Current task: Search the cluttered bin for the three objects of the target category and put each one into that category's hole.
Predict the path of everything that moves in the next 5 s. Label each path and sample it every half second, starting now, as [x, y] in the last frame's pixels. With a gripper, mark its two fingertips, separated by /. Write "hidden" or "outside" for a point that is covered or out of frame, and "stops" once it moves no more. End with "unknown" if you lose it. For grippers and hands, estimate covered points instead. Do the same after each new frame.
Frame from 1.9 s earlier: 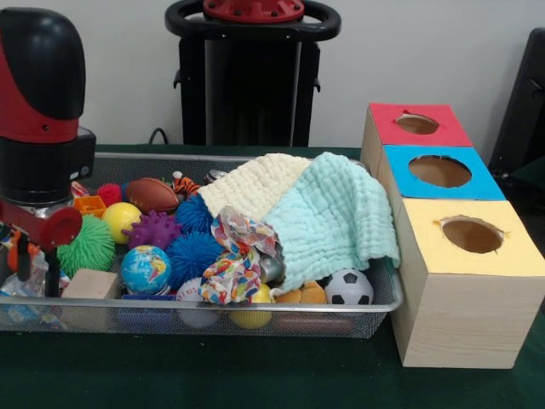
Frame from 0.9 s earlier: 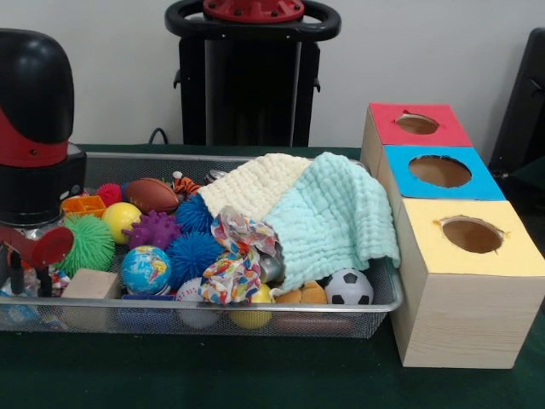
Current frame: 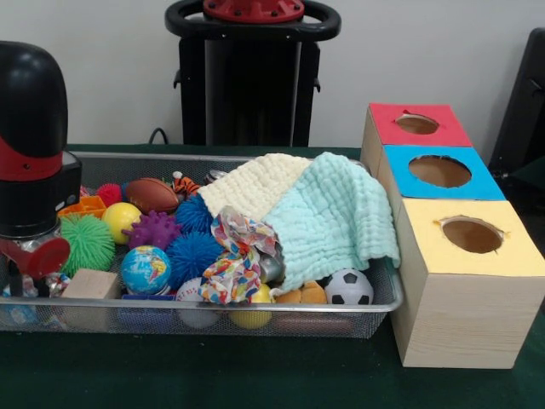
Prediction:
orange ball: [24, 258] [24, 258] [24, 258] [25, 257] [26, 256] [26, 256] [26, 256] [26, 257] [33, 256] [45, 254] [54, 255]
green spiky ball: [81, 245] [81, 245] [81, 245] [81, 245] [80, 245] [80, 245] [80, 245] [80, 245] [83, 245] [93, 246] [100, 246]
gripper: [34, 315]/[14, 299] [21, 306]/[18, 303] [18, 304]/[18, 304] [18, 292]/[18, 292] [15, 263]/[15, 263] [16, 253]/[9, 248] [25, 256]/[4, 240] [27, 259]/[7, 243] [25, 266]/[8, 252] [32, 269]/[18, 255] [49, 264]/[35, 252]

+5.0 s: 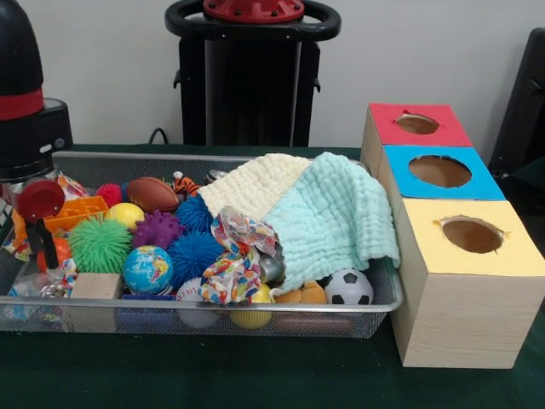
crushed clear plastic bottle: [28, 296] [31, 297] [31, 297] [27, 298] [25, 298] [24, 299] [20, 299] [15, 301] [19, 305] [20, 305] [31, 285]
orange ball: [54, 255] [32, 259] [35, 258] [38, 258] [37, 257] [37, 258] [34, 257] [30, 255] [30, 256] [30, 256] [33, 247]
gripper: [49, 264]/[35, 252] [69, 279]/[55, 269] [78, 286]/[62, 276] [76, 294]/[57, 283] [74, 295]/[53, 283] [70, 294]/[47, 281] [52, 301]/[28, 287] [29, 305]/[6, 288] [33, 316]/[11, 300] [33, 315]/[11, 299] [48, 290]/[25, 273]

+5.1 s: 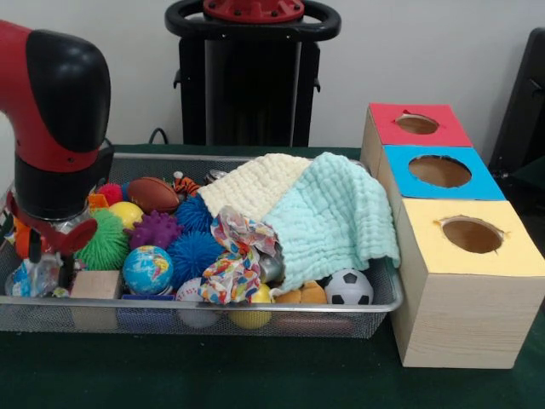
crushed clear plastic bottle: [34, 279] [30, 291] [30, 291] [29, 291] [30, 294] [34, 297] [33, 298] [32, 297] [32, 297] [37, 297] [57, 296]
gripper: [53, 280]/[31, 263] [47, 250]/[24, 231] [40, 242]/[18, 222] [14, 276]/outside [22, 287]/[4, 273] [31, 294]/[13, 281] [26, 299]/[13, 287] [24, 300]/[13, 288] [19, 299]/[11, 290] [22, 298]/[15, 291] [39, 291]/[32, 286]

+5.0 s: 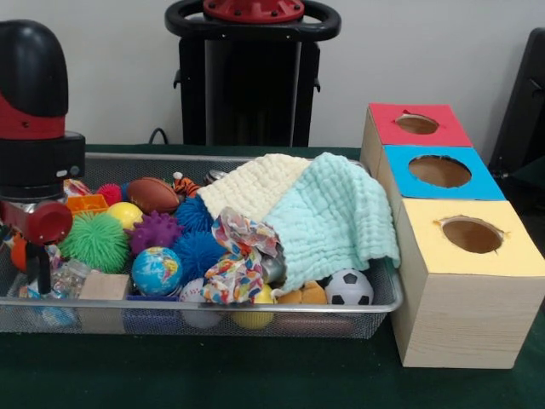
crushed clear plastic bottle: [57, 296] [56, 288] [32, 295] [32, 295] [32, 295] [32, 295] [32, 295] [32, 295] [31, 295] stops
gripper: [37, 292]/[30, 287] [36, 275]/[34, 274] [47, 263]/[47, 263] [73, 257]/[73, 257] [108, 246]/[104, 245] [111, 244]/[85, 231] [65, 249]/[43, 235] [3, 255]/outside [38, 272]/[21, 259] [58, 280]/[40, 268] [62, 282]/[45, 270]

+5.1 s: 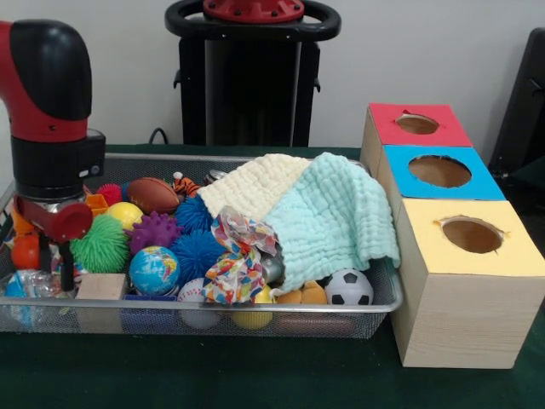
crushed clear plastic bottle: [27, 297] [23, 301] [23, 301] [23, 301] [23, 301] [22, 302] [22, 300] [22, 294] [23, 294] [27, 291] [35, 281]
crumpled polka-dot paper: [64, 279] [62, 284] [62, 284] [62, 284] [62, 284] [62, 285] [63, 286] [66, 292] [66, 292] [69, 291] [77, 283]
gripper: [62, 285]/[45, 273] [57, 299]/[43, 288] [58, 298]/[44, 288] [58, 297]/[43, 289] [58, 297]/[44, 290] [57, 297]/[43, 292] [58, 297]/[44, 293] [55, 303]/[51, 302] [55, 303]/[51, 302] [57, 302]/[51, 301] [63, 291]/[56, 290]

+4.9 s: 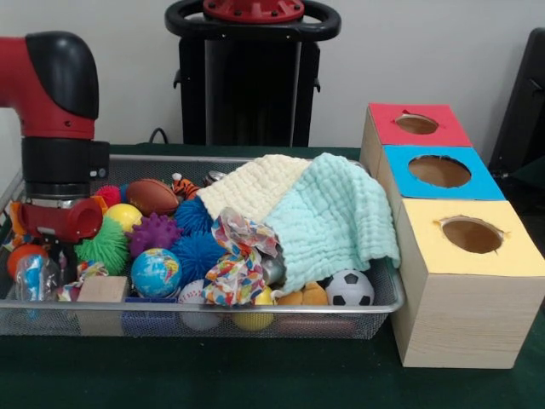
crushed clear plastic bottle: [37, 285] [29, 268] [18, 253] [32, 210] [88, 173] [175, 179] [222, 187] [227, 193] [197, 228] stops
crumpled polka-dot paper: [78, 285] [72, 274] [66, 263] [89, 233] [145, 198] [222, 192] [261, 186] [263, 184] [261, 189] stops
gripper: [63, 292]/[57, 291] [54, 277]/[47, 276] [45, 265]/[37, 264] [57, 230]/[48, 230] [111, 190]/[101, 190] [195, 190]/[184, 189] [247, 180]/[240, 178] [247, 180]/[241, 178] [249, 196]/[227, 186] [254, 218]/[229, 209] [240, 217]/[215, 208]

